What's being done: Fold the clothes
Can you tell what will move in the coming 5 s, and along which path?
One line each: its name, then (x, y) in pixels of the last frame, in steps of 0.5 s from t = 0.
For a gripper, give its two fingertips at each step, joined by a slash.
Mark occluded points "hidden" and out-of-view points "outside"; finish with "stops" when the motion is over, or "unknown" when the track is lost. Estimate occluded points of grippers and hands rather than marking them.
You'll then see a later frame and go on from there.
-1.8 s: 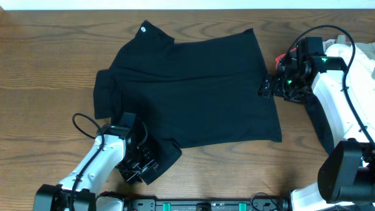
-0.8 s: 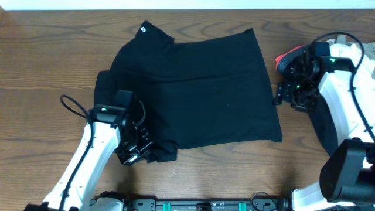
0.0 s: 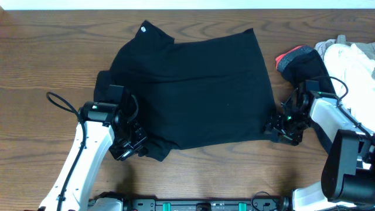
black T-shirt: (186, 94) (186, 94) (186, 94) (186, 94) (186, 94) (187, 96) (190, 97) (189, 90) (188, 83) stops
robot's left gripper: (140, 149)/(140, 148) (139, 150)/(140, 149) (139, 149)/(140, 149) (139, 150)/(140, 149) (139, 150)/(140, 149) (139, 151)/(139, 151) (134, 142)/(134, 141) (133, 111)/(133, 111) (134, 93)/(135, 93) (133, 85)/(134, 85) (121, 86)/(142, 83)
robot's right gripper: (263, 132)/(277, 140) (268, 132)/(268, 132) (261, 130)/(278, 140) (263, 135)/(273, 145) (266, 129)/(273, 136) (275, 139)/(275, 139) (278, 138)/(278, 138) (271, 113)/(271, 113) (269, 95)/(269, 95) (271, 90)/(271, 90) (268, 85)/(278, 94)

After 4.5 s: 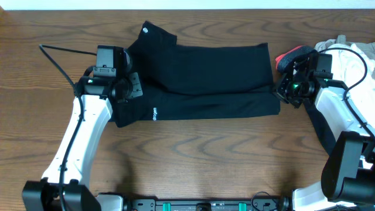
robot's left gripper: (133, 85)/(134, 85) (121, 86)/(142, 83) (111, 108)/(134, 101) (122, 120)/(134, 117) (114, 121)/(129, 117) (121, 119)/(122, 119) (114, 127)/(135, 121) (122, 124)/(133, 121) (121, 117)/(122, 117) (98, 107)/(111, 103) (98, 110)/(117, 104)
robot's right gripper: (271, 90)/(271, 90) (268, 85)/(278, 94) (265, 98)/(277, 107) (260, 104)/(273, 112) (259, 108)/(276, 117) (261, 111)/(275, 119) (267, 116)/(267, 116) (267, 116)/(267, 116) (267, 118)/(267, 118) (268, 119)/(268, 119) (266, 116)/(274, 121)

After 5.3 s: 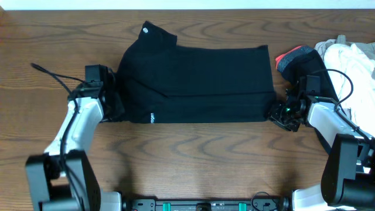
robot's left gripper: (111, 113)/(112, 112) (97, 123)/(109, 118) (108, 114)/(117, 109) (113, 118)/(121, 114) (113, 118)/(121, 114) (113, 118)/(121, 114) (112, 119)/(123, 113) (112, 118)/(122, 114) (127, 118)/(138, 115) (147, 117)/(158, 117) (148, 109)/(163, 110)
robot's right gripper: (266, 116)/(275, 121) (265, 112)/(272, 116) (255, 105)/(255, 105) (244, 111)/(246, 112) (247, 102)/(247, 102) (245, 85)/(247, 86) (242, 82)/(245, 83) (193, 115)/(195, 114) (185, 109)/(186, 108) (190, 91)/(191, 91) (218, 74)/(229, 73)

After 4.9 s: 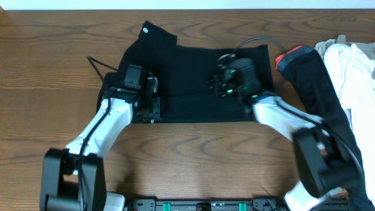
robot's left gripper: (149, 110)/(164, 110) (150, 107)/(160, 107) (153, 101)/(156, 101) (148, 85)/(160, 86) (146, 87)/(155, 87) (147, 99)/(160, 99) (155, 89)/(158, 89) (154, 76)/(162, 79) (150, 90)/(157, 92) (154, 88)/(154, 88) (152, 73)/(152, 73)
robot's right gripper: (209, 78)/(219, 77) (235, 80)/(247, 78) (237, 83)/(249, 82) (238, 85)/(250, 83) (238, 90)/(251, 89) (238, 90)/(253, 88) stops

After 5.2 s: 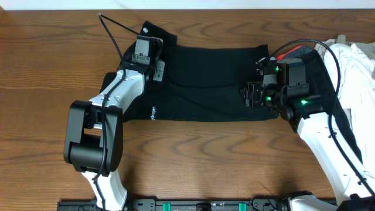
black T-shirt: (186, 81) (186, 81) (184, 83) (179, 84) (177, 86) (179, 88) (181, 89) stops
robot's left gripper: (151, 64)/(153, 65) (140, 101)/(142, 101) (116, 115)/(119, 115) (104, 118)/(110, 116) (104, 118)/(110, 116) (92, 113)/(98, 110) (84, 107)/(92, 103) (92, 92)/(106, 87) (111, 57)/(128, 53) (134, 33)/(150, 33) (141, 30)/(158, 32)
robot's right gripper: (240, 89)/(255, 88) (240, 90)/(255, 88) (245, 91)/(260, 91) (253, 112)/(263, 114) (258, 121)/(258, 121) (268, 122)/(268, 122) (268, 122)/(277, 125) (284, 94)/(306, 102) (275, 71)/(297, 77) (272, 79)/(292, 86) (272, 88)/(290, 95)

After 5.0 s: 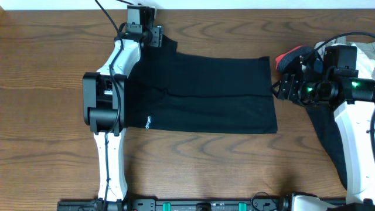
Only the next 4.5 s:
robot's left gripper: (141, 30)/(158, 32) (140, 33)/(152, 35) (147, 41)/(147, 41) (139, 35)/(140, 35) (144, 43)/(145, 43) (145, 46)/(146, 46) (145, 48)/(145, 48) (142, 48)/(143, 49) (142, 50)/(142, 50) (137, 71)/(138, 71)
robot's right gripper: (272, 88)/(290, 95) (272, 91)/(289, 98) (273, 90)/(289, 96) (273, 68)/(287, 72) (271, 49)/(284, 54) (261, 53)/(271, 57) (259, 60)/(260, 61) (265, 62)/(265, 62) (269, 56)/(269, 56) (264, 78)/(264, 78)

